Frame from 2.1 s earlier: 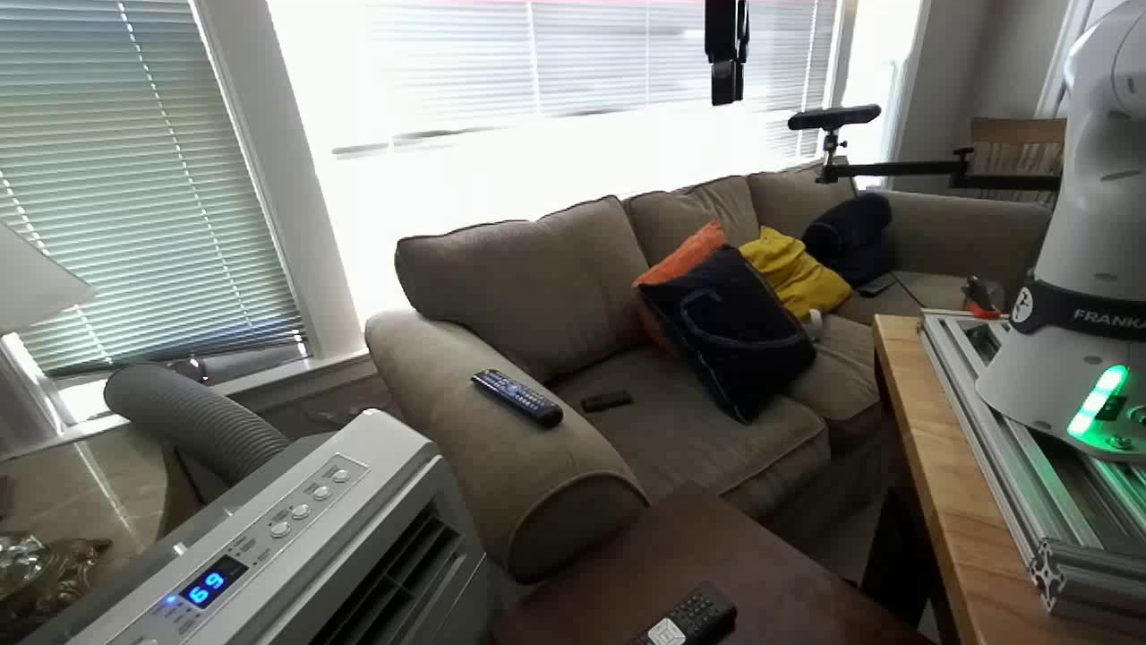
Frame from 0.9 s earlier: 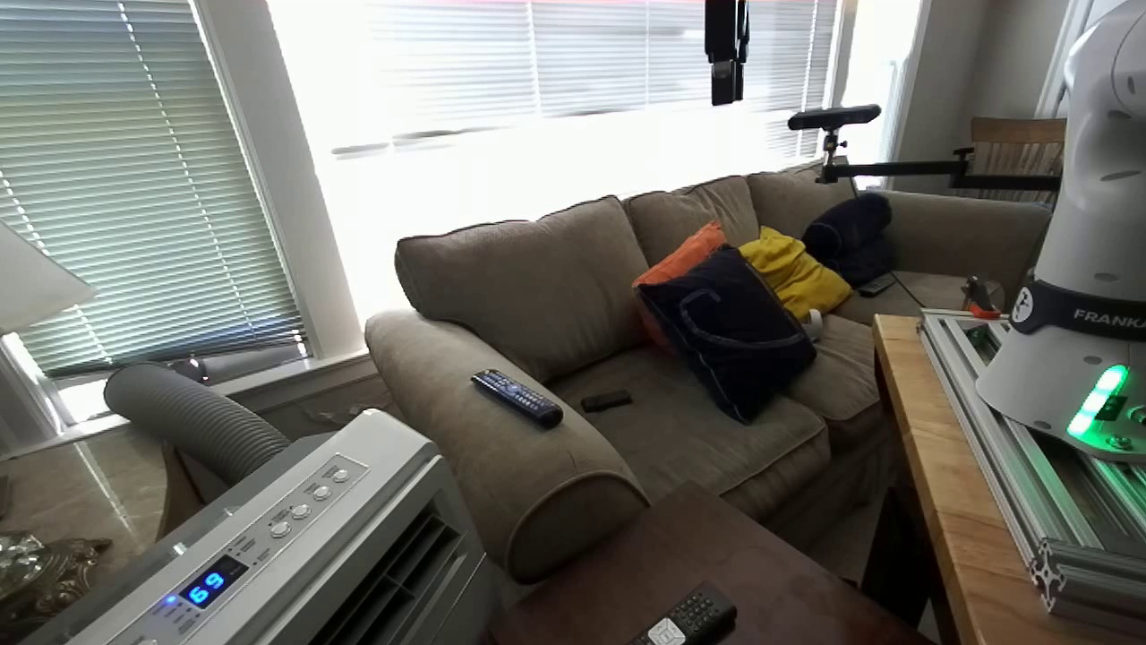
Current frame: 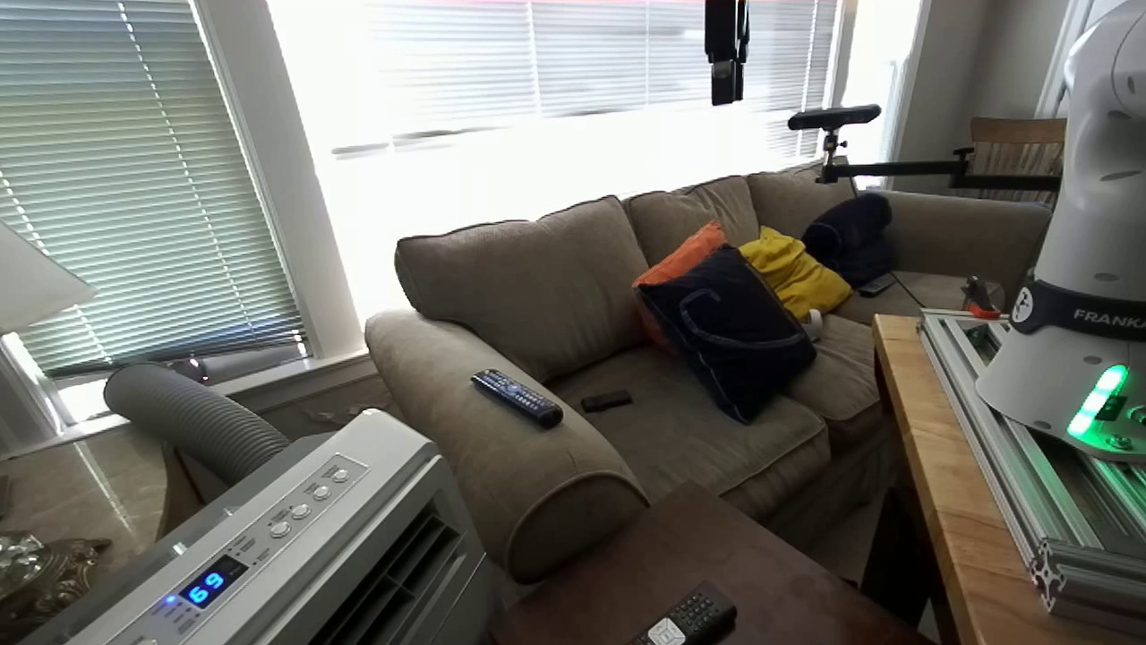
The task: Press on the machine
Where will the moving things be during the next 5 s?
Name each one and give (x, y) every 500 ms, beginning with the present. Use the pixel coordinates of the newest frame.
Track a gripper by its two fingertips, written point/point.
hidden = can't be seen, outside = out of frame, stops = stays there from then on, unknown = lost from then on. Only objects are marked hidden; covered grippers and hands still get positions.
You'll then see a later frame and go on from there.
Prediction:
gripper: (732, 101)/(721, 105) (732, 101)/(721, 105) (732, 101)/(721, 105) (724, 100)/(713, 103) (685, 119)/(671, 120) (611, 150)/(604, 148) (536, 177)/(532, 182) (483, 210)/(478, 225) (440, 267)/(423, 286) (359, 327)/(351, 334) (261, 396)/(260, 397)

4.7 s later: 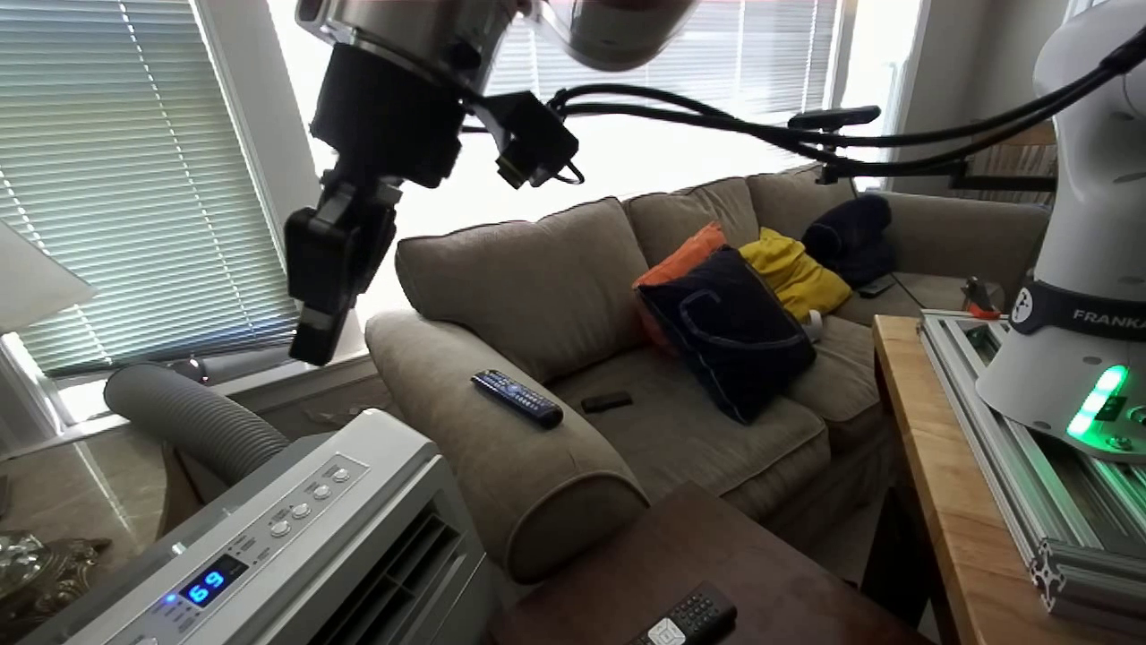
gripper: (308, 357)/(308, 358) (220, 431)/(220, 432) (177, 459)/(176, 459) (182, 495)/(181, 496) (149, 611)/(149, 612) outside outside outside outside outside outside

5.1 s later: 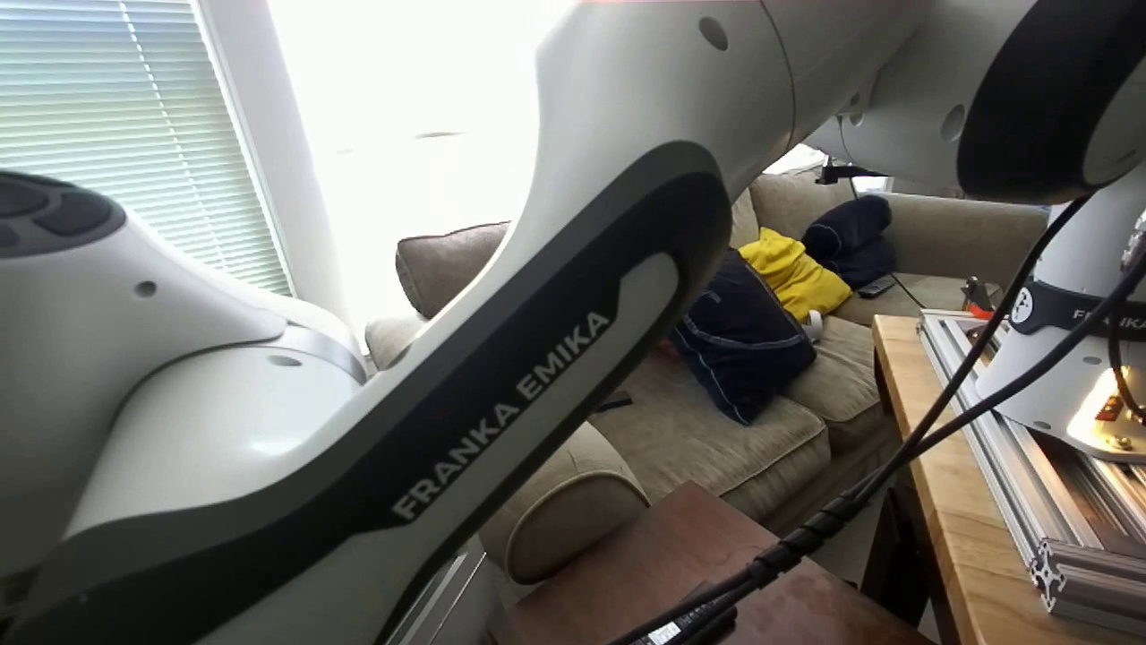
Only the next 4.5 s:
gripper: outside outside outside outside outside outside outside (7, 180)/(6, 180) (171, 141)/(115, 141) (362, 117)/(297, 106)

